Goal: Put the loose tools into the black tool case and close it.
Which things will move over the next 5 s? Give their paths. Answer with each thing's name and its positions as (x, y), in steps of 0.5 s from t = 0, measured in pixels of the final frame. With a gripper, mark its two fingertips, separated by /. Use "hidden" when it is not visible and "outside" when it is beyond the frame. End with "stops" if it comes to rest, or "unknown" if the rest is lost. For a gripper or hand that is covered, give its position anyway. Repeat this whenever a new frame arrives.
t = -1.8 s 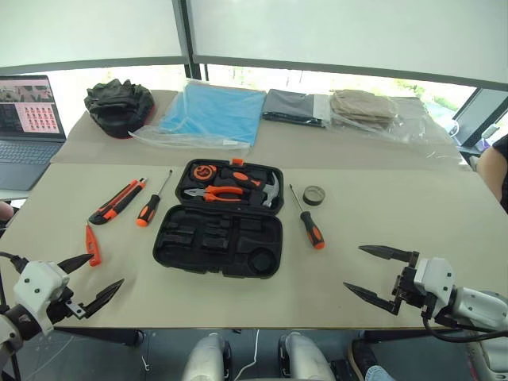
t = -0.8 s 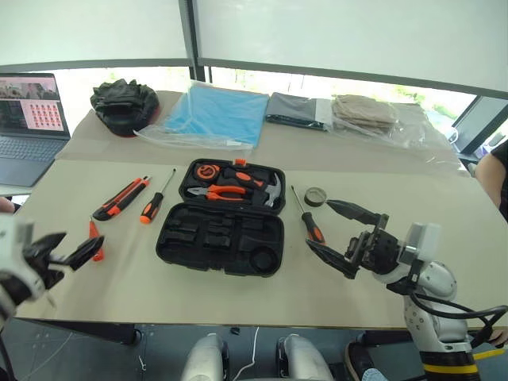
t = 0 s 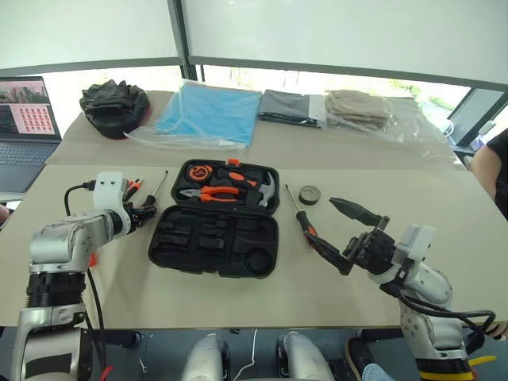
orange and black screwdriver: (152, 202) (145, 160) (199, 194) (226, 217) (225, 219) (218, 217) (218, 219) (218, 221) stops
left gripper: (146, 207)/(156, 210) (136, 169)/(148, 173) (184, 194)/(188, 199) (209, 213)/(209, 220) (210, 214)/(210, 221) (205, 213)/(205, 219) (206, 215)/(206, 222) (211, 212)/(211, 218) (217, 210)/(217, 216) (220, 214)/(220, 219) (179, 206)/(189, 221)
right gripper: (329, 199)/(304, 233) (326, 203)/(302, 237) (339, 220)/(315, 252) (344, 227)/(320, 258) (342, 224)/(318, 256) (339, 220)/(315, 252) (336, 217)/(312, 249) (333, 217)/(310, 248) (331, 217)/(308, 247) (331, 217)/(309, 247) (374, 233)/(345, 258)

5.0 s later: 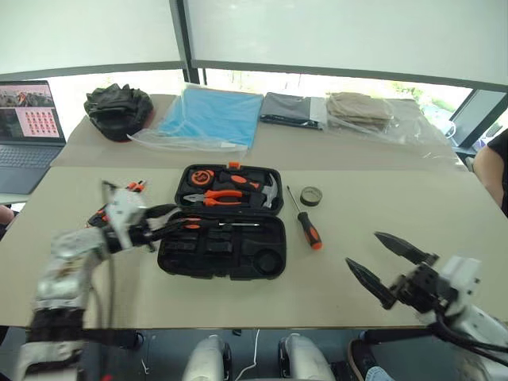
orange and black screwdriver: (308, 221) (308, 221) (309, 221) (301, 195) (260, 212) (237, 230) (237, 233) stops
orange voltage tester pen: hidden (90, 245) hidden hidden (87, 248) (87, 248) (87, 248) (87, 248) (84, 250) (81, 252) (86, 248)
orange and black utility knife: (117, 202) (117, 202) (117, 202) (111, 205) (109, 205) (111, 204) (111, 204) (111, 204) (108, 206) (106, 207) (111, 204)
left gripper: (179, 206)/(189, 221) (133, 234)/(143, 269) (166, 224)/(175, 263) (162, 219)/(175, 257) (136, 235)/(154, 269) (134, 244)/(152, 279) (134, 244)/(152, 279) (134, 243)/(152, 277) (133, 242)/(152, 276) (112, 247)/(137, 275) (39, 285)/(75, 294)
right gripper: (374, 233)/(345, 258) (373, 226)/(343, 248) (332, 225)/(317, 236) (314, 202)/(306, 212) (278, 213)/(275, 223) (252, 226)/(253, 235) (252, 224)/(254, 242) (245, 224)/(246, 240) (232, 230)/(231, 235) (237, 226)/(236, 234) (284, 217)/(276, 243)

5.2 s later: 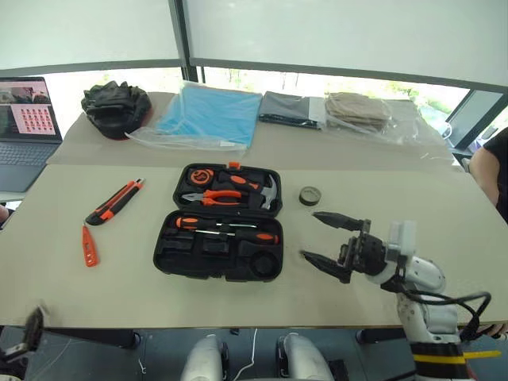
orange voltage tester pen: (90, 245) (89, 246) (85, 242) (76, 204) (171, 213) (199, 235) stops
left gripper: (0, 310)/(40, 307) (40, 260)/(77, 250) (77, 246)/(95, 247) (72, 213)/(86, 212) (159, 211)/(162, 223) (193, 230)/(191, 239) (194, 233)/(192, 242) (190, 235)/(189, 244) (194, 230)/(190, 243) (195, 227)/(195, 234) (196, 233)/(195, 237)
right gripper: (312, 214)/(300, 252) (298, 213)/(287, 255) (293, 212)/(282, 253) (297, 210)/(285, 250) (312, 209)/(298, 249) (315, 211)/(298, 250) (313, 212)/(296, 251) (310, 215)/(294, 254) (305, 213)/(290, 253) (300, 210)/(285, 251) (294, 210)/(280, 251)

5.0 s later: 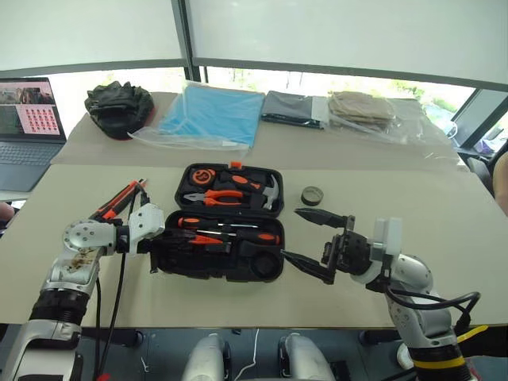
orange and black utility knife: (115, 202) (115, 202) (119, 202) (125, 200) (123, 202) (122, 204) (179, 236) (208, 255) (208, 256) (212, 264) (212, 267)
left gripper: (196, 233)/(195, 237) (191, 235)/(190, 240) (54, 294)/(87, 289) (39, 284)/(78, 276) (76, 245)/(104, 243) (113, 205)/(130, 211) (179, 228)/(185, 243) (209, 247)/(210, 265) (207, 248)/(206, 266) (224, 235)/(216, 271) (216, 240)/(213, 261)
right gripper: (294, 210)/(280, 251) (292, 211)/(280, 252) (287, 206)/(273, 250) (288, 204)/(271, 247) (289, 204)/(271, 244) (291, 203)/(270, 241) (302, 223)/(287, 263) (308, 238)/(298, 280) (309, 236)/(298, 278) (306, 236)/(295, 277) (304, 237)/(294, 276)

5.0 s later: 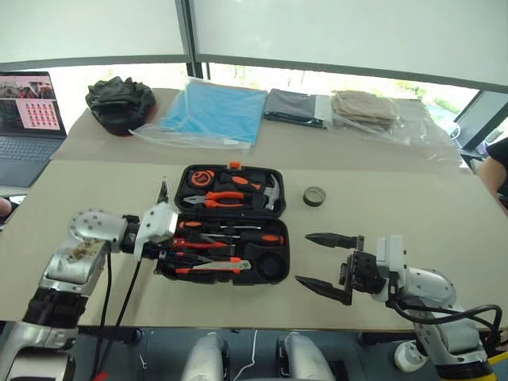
black tape roll: (315, 197) (315, 197) (315, 197) (315, 197) (310, 195) (310, 195) (310, 196) (272, 241) (271, 260) (270, 263) (270, 265)
left gripper: (216, 240)/(213, 261) (212, 253)/(210, 259) (214, 255)/(211, 260) (172, 232)/(179, 251) (155, 204)/(168, 232) (187, 198)/(199, 233) (180, 217)/(191, 252) (156, 249)/(160, 291) (160, 253)/(161, 299) (168, 238)/(169, 270) (172, 222)/(174, 236)
right gripper: (304, 237)/(294, 276) (303, 236)/(292, 276) (304, 237)/(294, 276) (360, 248)/(341, 280) (352, 187)/(325, 209) (311, 189)/(305, 218) (310, 192)/(306, 202) (275, 245)/(270, 256) (275, 263)/(270, 273) (276, 248)/(273, 256) (278, 228)/(276, 233)

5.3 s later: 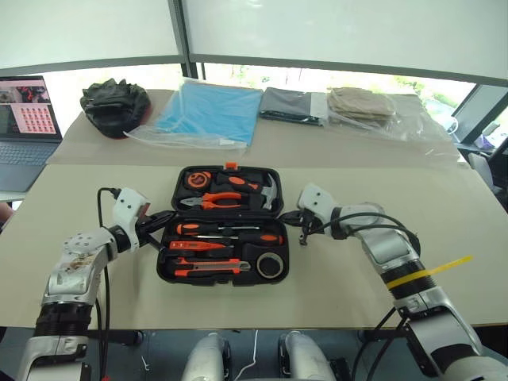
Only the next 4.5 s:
black tool case: (225, 226) (238, 236) (245, 244) (245, 244) (245, 243) (245, 241) (246, 251) (246, 261) (244, 257) (240, 247)
orange and black screwdriver: (215, 229) (227, 239) (233, 246) (233, 246) (233, 246) (233, 244) hidden hidden hidden hidden
orange and black screwdriver: (242, 238) (255, 248) (263, 255) (263, 255) (263, 255) (262, 252) hidden hidden hidden hidden
orange voltage tester pen: (198, 246) (209, 257) (216, 265) (216, 265) (216, 265) (217, 261) hidden hidden hidden hidden
orange and black utility knife: (210, 268) (224, 280) (233, 290) (233, 290) (233, 289) (233, 283) hidden hidden hidden hidden
black tape roll: (270, 266) (286, 277) (295, 285) (295, 285) (295, 284) (295, 279) hidden hidden hidden hidden
left gripper: (175, 212)/(176, 216) (183, 224)/(184, 230) (171, 224)/(185, 235) (184, 217)/(192, 226) (195, 214)/(196, 219) (189, 211)/(191, 218) (171, 220)/(178, 235) (154, 230)/(165, 252) (162, 228)/(168, 242) (179, 231)/(179, 239)
right gripper: (279, 216)/(279, 220) (302, 222)/(299, 228) (323, 219)/(311, 231) (303, 214)/(297, 223) (291, 211)/(290, 217) (295, 211)/(294, 218) (311, 229)/(308, 243) (328, 246)/(323, 268) (315, 264)/(313, 276) (286, 258)/(285, 264)

